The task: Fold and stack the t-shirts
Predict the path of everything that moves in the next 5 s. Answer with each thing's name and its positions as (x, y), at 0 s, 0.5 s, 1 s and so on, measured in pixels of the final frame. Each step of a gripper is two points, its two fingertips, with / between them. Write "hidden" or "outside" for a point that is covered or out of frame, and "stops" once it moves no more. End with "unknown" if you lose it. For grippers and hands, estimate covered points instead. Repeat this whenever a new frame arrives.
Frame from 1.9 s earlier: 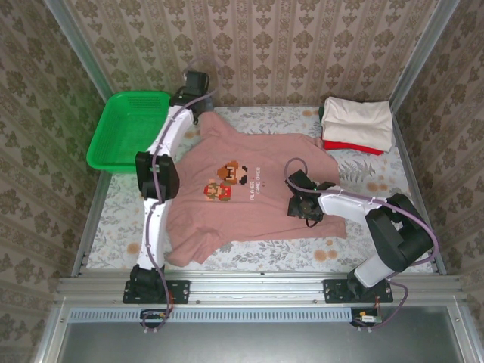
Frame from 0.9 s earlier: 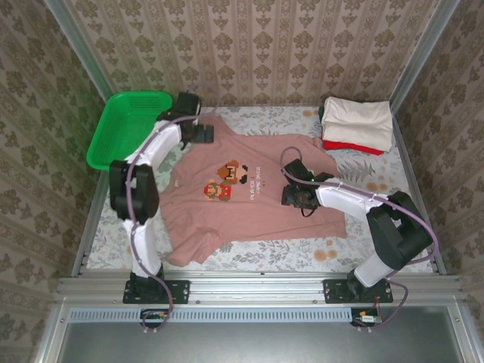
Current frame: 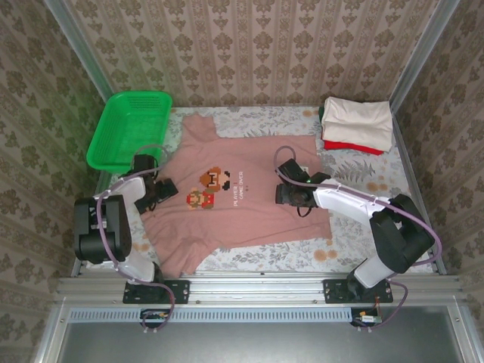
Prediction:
pink printed t-shirt: (233, 194) (233, 194) (233, 194) (233, 194) (233, 194) (233, 193) (235, 185) (238, 175) stops
robot's left gripper: (149, 206)/(171, 193) (157, 192)/(183, 182) (193, 240)/(208, 241) (184, 265)/(195, 263) (192, 262)/(195, 262) (195, 248)/(195, 248) (187, 223)/(187, 223) (192, 184)/(193, 184) (179, 177)/(200, 176) (167, 211)/(191, 203) (152, 212)/(176, 201)
robot's right gripper: (283, 196)/(302, 197) (297, 210)/(316, 212) (320, 223)/(336, 227) (320, 225)/(336, 230) (320, 230)/(335, 235) (317, 232)/(327, 235) (324, 224)/(325, 224) (319, 186)/(319, 186) (311, 174)/(324, 176) (294, 200)/(305, 201) (303, 205)/(314, 208)

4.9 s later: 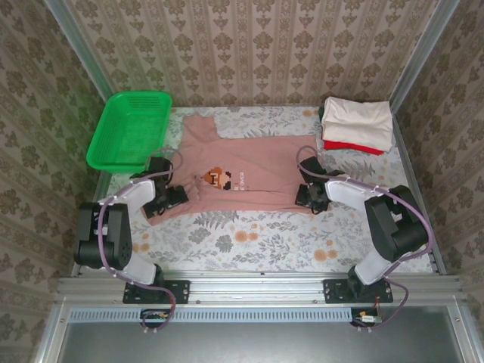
pink printed t-shirt: (235, 173) (237, 174) (237, 174) (242, 175) (247, 176) (249, 176) (248, 176) (249, 174) (249, 173) (248, 173) (248, 179)
robot's left gripper: (156, 211)/(180, 201) (145, 212)/(170, 201) (159, 206)/(183, 197) (152, 212)/(175, 200) (168, 194)/(193, 192) (196, 199)/(204, 202) (190, 181)/(192, 182) (188, 169)/(191, 169) (186, 169)/(189, 170) (180, 167)/(183, 168) (170, 180)/(178, 182)
robot's right gripper: (301, 202)/(312, 205) (318, 215)/(330, 219) (296, 198)/(307, 200) (311, 196)/(321, 201) (321, 203)/(333, 209) (321, 196)/(334, 202) (322, 189)/(336, 194) (322, 187)/(335, 190) (329, 185)/(329, 185) (341, 182)/(341, 182) (337, 192)/(337, 192)

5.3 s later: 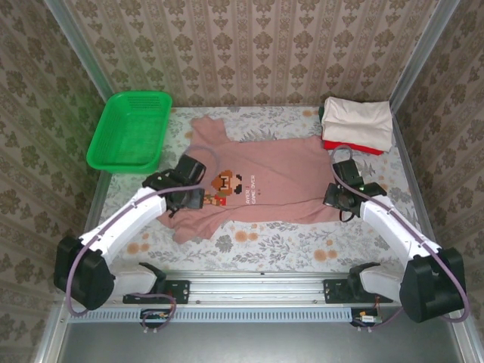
pink printed t-shirt: (248, 182) (247, 183) (247, 183) (248, 179) (248, 175) (248, 174) (248, 174) (248, 174) (247, 174) (244, 167) (244, 173)
robot's left gripper: (179, 196)/(197, 198) (207, 231)/(222, 235) (209, 234)/(217, 235) (198, 202)/(198, 202) (198, 161)/(200, 162) (175, 172)/(200, 180) (198, 193)/(215, 195) (196, 189)/(199, 189) (176, 169)/(176, 169) (146, 169)/(147, 169) (163, 160)/(164, 160)
robot's right gripper: (336, 198)/(336, 198) (334, 197)/(335, 197) (334, 197)/(335, 197) (335, 195)/(336, 195) (330, 179)/(331, 180) (328, 179)/(328, 179) (329, 180)/(329, 180) (330, 180)/(331, 180) (332, 176)/(333, 176) (333, 174)/(334, 174) (333, 166)/(334, 166)

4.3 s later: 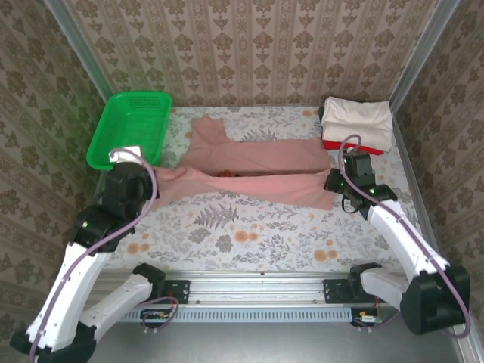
pink printed t-shirt: (244, 166) (244, 171) (245, 176) (246, 179) (246, 176) (246, 175) (246, 175) (245, 175) (243, 181) stops
robot's left gripper: (142, 170)/(143, 170) (168, 160)/(168, 160) (158, 182)/(158, 182) (166, 193)/(166, 193) (175, 162)/(176, 162) (168, 159)/(184, 161) (163, 202)/(181, 199) (171, 206)/(171, 206) (162, 209)/(166, 207) (157, 193)/(175, 188) (185, 188)/(198, 187)
robot's right gripper: (332, 176)/(333, 177) (330, 168)/(331, 168) (336, 179)/(337, 180) (338, 191)/(339, 192) (333, 177)/(334, 177) (327, 171)/(341, 175) (318, 198)/(331, 202) (326, 211)/(328, 211) (331, 218)/(336, 220) (328, 196)/(340, 200) (321, 190)/(331, 193)

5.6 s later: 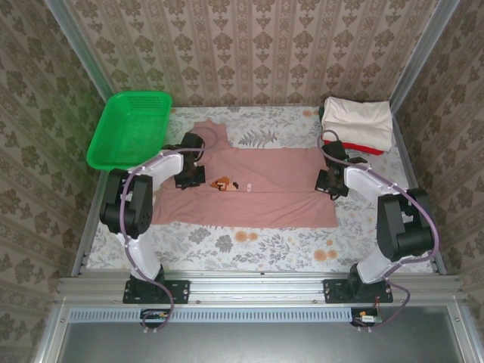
robot's left gripper: (193, 184)/(194, 184) (168, 182)/(168, 182) (163, 209)/(163, 208) (161, 216)/(162, 216) (174, 195)/(174, 195) (186, 189)/(187, 189) (182, 179)/(194, 182) (166, 202)/(185, 202) (162, 217)/(170, 215) (159, 211)/(160, 211) (169, 185)/(170, 185)
robot's right gripper: (327, 189)/(328, 189) (331, 193)/(332, 194) (331, 205)/(332, 205) (330, 207)/(330, 208) (334, 203)/(334, 203) (325, 190)/(327, 190) (323, 189)/(337, 192) (306, 217)/(319, 220) (310, 221)/(320, 225) (310, 228)/(319, 229) (321, 223)/(334, 225)

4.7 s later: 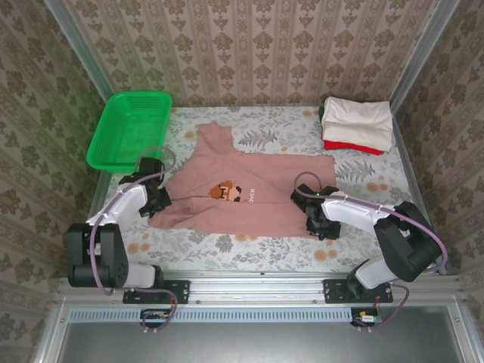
pink printed t-shirt: (245, 188) (245, 188) (245, 188) (245, 188) (245, 188) (245, 188) (241, 193) (240, 194) (241, 195) (242, 202) (242, 204)
robot's left gripper: (156, 207)/(157, 207) (174, 173)/(175, 173) (186, 159)/(189, 159) (152, 179)/(178, 173) (157, 219)/(181, 209) (165, 217)/(165, 217) (161, 227)/(161, 227) (151, 235)/(166, 226) (168, 212)/(186, 204) (166, 236)/(183, 229) (164, 219)/(183, 212)
robot's right gripper: (321, 232)/(330, 234) (306, 208)/(323, 209) (246, 195)/(260, 192) (211, 188)/(221, 186) (209, 186)/(216, 186) (210, 183)/(211, 183) (219, 177)/(222, 176) (246, 200)/(259, 198) (283, 224)/(298, 224) (295, 231)/(312, 232) (305, 234)/(328, 239)

